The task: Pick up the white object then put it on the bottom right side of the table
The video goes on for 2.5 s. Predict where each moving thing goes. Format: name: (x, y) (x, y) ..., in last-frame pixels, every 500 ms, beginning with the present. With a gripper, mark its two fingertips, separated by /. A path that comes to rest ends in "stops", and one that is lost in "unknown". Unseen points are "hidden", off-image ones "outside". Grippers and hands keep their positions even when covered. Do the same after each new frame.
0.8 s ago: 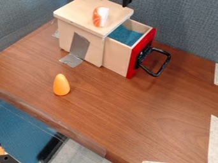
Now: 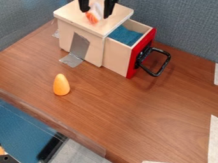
white and orange salmon sushi toy: (94, 13) (87, 14) (87, 17) (114, 25) (134, 71) (153, 116)
black robot gripper: (84, 12)/(106, 18) (76, 13)/(98, 19) (77, 23)/(92, 28) (104, 32)/(120, 38) (123, 75)/(138, 84) (141, 117)/(156, 130)

